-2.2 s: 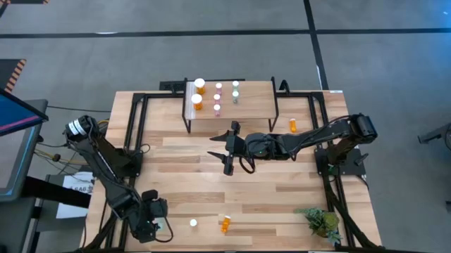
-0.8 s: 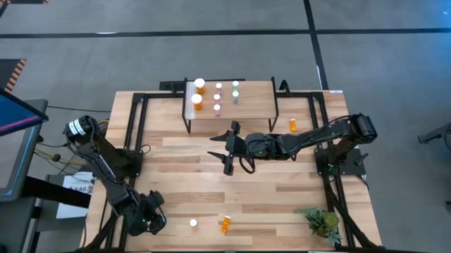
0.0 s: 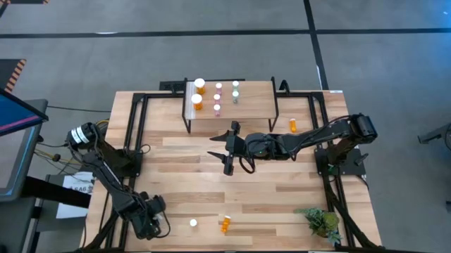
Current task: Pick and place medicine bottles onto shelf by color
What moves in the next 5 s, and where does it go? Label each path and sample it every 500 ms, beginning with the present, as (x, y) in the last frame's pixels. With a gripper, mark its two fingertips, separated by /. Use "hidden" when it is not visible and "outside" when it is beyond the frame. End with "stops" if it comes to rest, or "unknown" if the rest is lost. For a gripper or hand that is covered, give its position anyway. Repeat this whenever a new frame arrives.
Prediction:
green medicine bottle with white cap: (160, 221) (160, 219) (160, 217) (160, 201) (159, 163) (177, 171) (187, 170) (191, 159) (188, 152) stops
robot's left gripper: (152, 215)/(155, 225) (149, 214)/(152, 224) (150, 218)/(151, 222) (170, 205)/(170, 210) (164, 165)/(164, 170) (181, 168)/(181, 174) (192, 169)/(191, 175) (195, 158)/(194, 164) (192, 152)/(191, 157) stops
robot's right gripper: (208, 152)/(211, 139) (208, 152)/(211, 139) (208, 152)/(211, 139) (208, 152)/(211, 139) (208, 152)/(211, 139) (208, 152)/(211, 139) (208, 152)/(211, 139) (208, 152)/(211, 138) (207, 152)/(210, 140) (206, 151)/(210, 139) (206, 140)/(211, 130)

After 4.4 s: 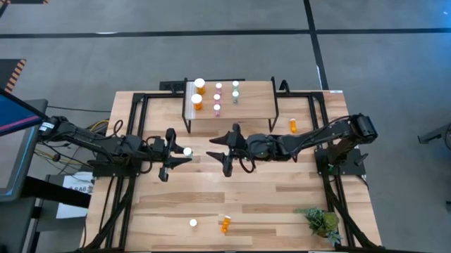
green medicine bottle with white cap: (189, 153) (189, 154) (189, 154) (190, 155) (195, 157) stops
robot's left gripper: (193, 154)/(192, 159) (193, 154)/(192, 159) (193, 155)/(192, 159) (193, 156)/(192, 161) (199, 158)/(198, 163) (199, 160)/(198, 165) stops
robot's right gripper: (206, 152)/(210, 140) (206, 142)/(211, 131) (194, 163)/(195, 149) (194, 163)/(195, 150) (194, 163)/(195, 149) (194, 163)/(195, 150) (194, 162)/(195, 152) stops

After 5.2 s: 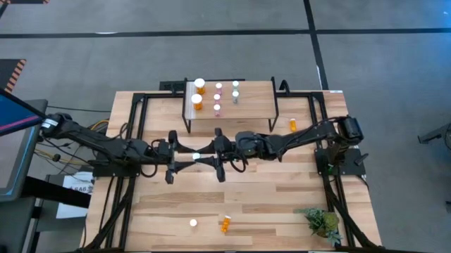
green medicine bottle with white cap: (197, 157) (202, 137) (221, 120) (233, 108) (236, 105) (240, 110) (240, 109) (238, 109) (235, 110) stops
robot's left gripper: (198, 153)/(197, 162) (186, 147)/(186, 157) (186, 147)/(186, 157) (189, 148)/(189, 158) stops
robot's right gripper: (195, 160)/(195, 153) (199, 139)/(200, 133) (222, 121)/(225, 116) (230, 108)/(233, 104) (233, 104)/(236, 100) (236, 109)/(240, 105) (237, 108)/(241, 104) (234, 109)/(237, 105) (235, 107)/(239, 104) (229, 107)/(233, 104) (229, 108)/(233, 104)

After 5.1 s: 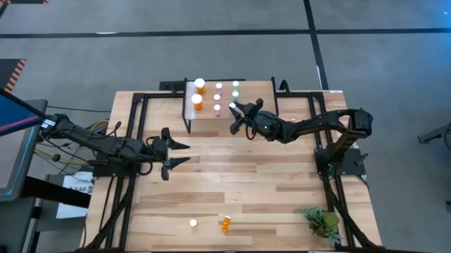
robot's right gripper: (230, 108)/(234, 105) (233, 107)/(237, 104) (232, 108)/(237, 104) (231, 110)/(238, 104) (230, 113)/(238, 107) (233, 111)/(241, 106) (238, 113)/(246, 107) (256, 130)/(264, 123) (286, 141)/(295, 138) (288, 134)/(297, 132) (289, 130)/(298, 127)

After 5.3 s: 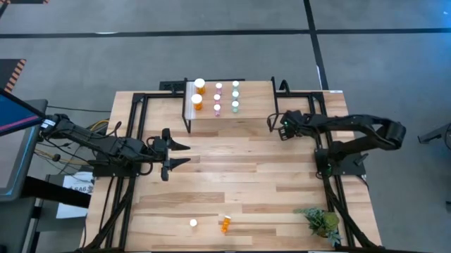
orange medicine bottle with white cap: hidden hidden hidden hidden (263, 138) (246, 139) (217, 151) (212, 154) (210, 156) (210, 158) (208, 160)
robot's left gripper: (190, 149)/(191, 159) (190, 149)/(191, 159) (190, 149)/(191, 159) (190, 149)/(191, 159) (199, 154)/(199, 164) (210, 156)/(210, 165) (212, 152)/(211, 165) (211, 149)/(212, 161) (210, 149)/(211, 163) (210, 151)/(210, 166) (210, 154)/(209, 168)
robot's right gripper: (290, 130)/(298, 128) (289, 130)/(296, 128) (290, 131)/(295, 130) (283, 139)/(287, 138) (261, 144)/(263, 140) (244, 145)/(246, 140) (216, 156)/(217, 150) (209, 161)/(210, 155) (209, 161)/(210, 156) (209, 165)/(209, 159) (207, 168)/(207, 162)

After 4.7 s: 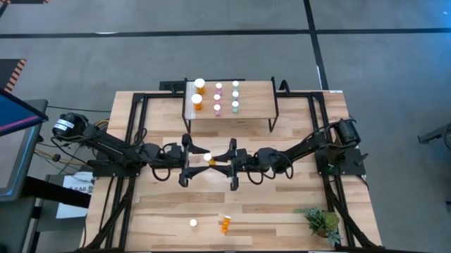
robot's right gripper: (209, 165)/(209, 159) (207, 167)/(207, 161) (207, 166)/(207, 160) (207, 166)/(207, 160) (207, 166)/(207, 160) (207, 166)/(207, 160) (206, 169)/(207, 158) (212, 167)/(213, 154) (211, 157)/(212, 145) (211, 161)/(212, 149) (210, 163)/(210, 150)

